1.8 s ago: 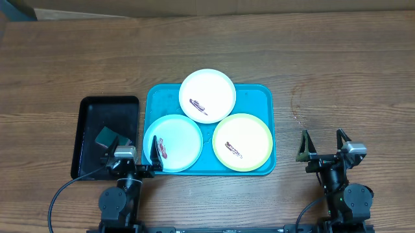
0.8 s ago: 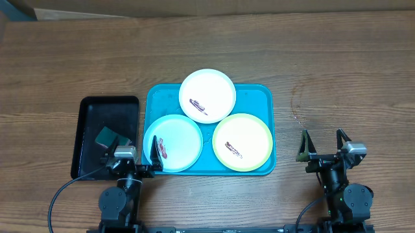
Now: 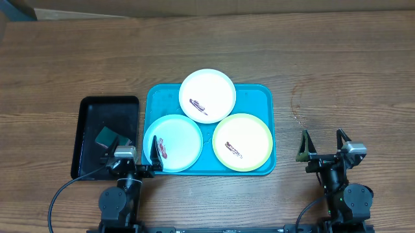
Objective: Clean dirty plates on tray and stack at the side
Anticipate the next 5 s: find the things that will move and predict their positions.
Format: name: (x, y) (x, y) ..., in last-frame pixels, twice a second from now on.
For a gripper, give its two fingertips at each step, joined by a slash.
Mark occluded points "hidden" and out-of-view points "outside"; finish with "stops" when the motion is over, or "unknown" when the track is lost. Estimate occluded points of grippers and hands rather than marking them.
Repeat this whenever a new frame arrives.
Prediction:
robot's left gripper: (120, 137)/(154, 137) (120, 137)/(154, 137) (120, 137)/(154, 137) (120, 137)/(154, 137) (120, 137)/(154, 137) (120, 137)/(154, 137) (120, 137)/(154, 137) (120, 137)/(154, 137) (120, 137)/(154, 137) (120, 137)/(154, 137) (124, 127)/(161, 135)

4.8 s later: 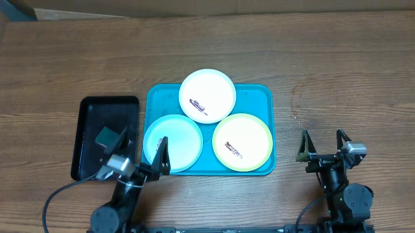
robot's left gripper: (131, 126)/(165, 137) (94, 129)/(135, 125) (78, 133)/(111, 118) (92, 153)/(117, 133) (110, 155)/(122, 144) (101, 155)/(124, 135) (104, 142)/(106, 140) (90, 144)/(112, 126) (92, 152)/(116, 132) (110, 150)/(114, 147) (96, 154)/(119, 134)

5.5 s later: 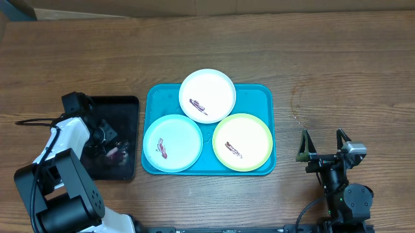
green and pink sponge: (108, 146) (87, 132) (82, 118) (97, 133) (81, 112) (87, 113) (92, 116) (94, 120) (107, 130) (127, 118) (181, 139)
robot's left gripper: (106, 145)/(106, 145) (78, 127)/(79, 126) (83, 111)/(83, 110) (89, 122)/(90, 121) (94, 121)/(95, 120) (84, 103)/(85, 102) (106, 132)/(106, 132) (84, 110)/(84, 109) (99, 133)/(100, 133) (146, 112)/(146, 112) (182, 137)/(183, 137)

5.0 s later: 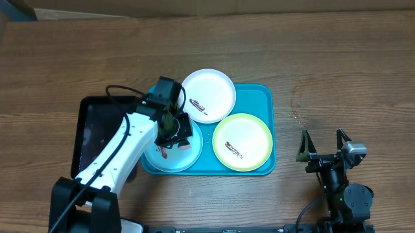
green and pink sponge: (182, 138) (179, 148) stops
robot's left gripper: (184, 137)/(184, 136) (173, 147)/(183, 142) (161, 133)/(184, 127) (115, 125)/(147, 106) (98, 137)/(127, 114) (96, 138)/(126, 116) (97, 139)/(126, 116) (97, 139)/(127, 116) (97, 139)/(127, 117) (101, 140)/(130, 117) (102, 141)/(131, 118)
robot's right gripper: (304, 131)/(337, 130) (305, 131)/(337, 130) (304, 131)/(337, 130) (304, 130)/(336, 128) (285, 149)/(301, 130) (274, 121)/(295, 110) (227, 117)/(237, 114) (205, 124)/(215, 120) (199, 131)/(208, 127) (200, 132)/(206, 129) (200, 134)/(206, 132)

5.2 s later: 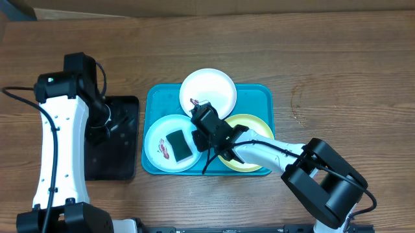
green and pink sponge: (180, 146) (180, 146) (180, 146) (180, 146) (179, 146) (173, 145) (162, 140) (166, 136) (175, 138) (158, 137) (132, 127)
robot's left gripper: (112, 139)/(130, 125) (153, 149)/(178, 135) (162, 143)/(180, 133) (168, 152)/(187, 142) (174, 147)/(182, 144) (171, 146)/(171, 146) (154, 153)/(154, 153) (173, 124)/(173, 124) (181, 137)/(181, 137) (146, 143)/(146, 143) (135, 109)/(135, 109)

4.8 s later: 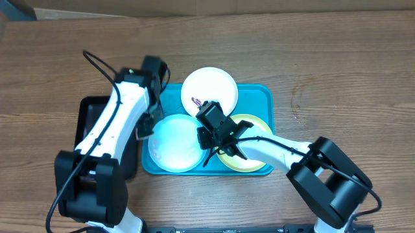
green and pink sponge: (146, 127) (111, 126) (109, 132) (107, 137) stops
light blue plate: (178, 143) (171, 131) (176, 120) (181, 108) (189, 98) (204, 93) (289, 77) (324, 82) (317, 95) stops
robot's left gripper: (140, 121)/(140, 121) (104, 124)/(104, 124) (99, 139)/(99, 139) stops
robot's right gripper: (207, 134)/(207, 134) (205, 114)/(205, 114) (219, 87)/(219, 87) (199, 94)/(199, 94) (202, 94)/(202, 94) (227, 94)/(227, 94) (327, 85)/(327, 85) (352, 104)/(352, 104) (334, 109)/(342, 117) (278, 91)/(298, 99) (232, 93)/(255, 90)

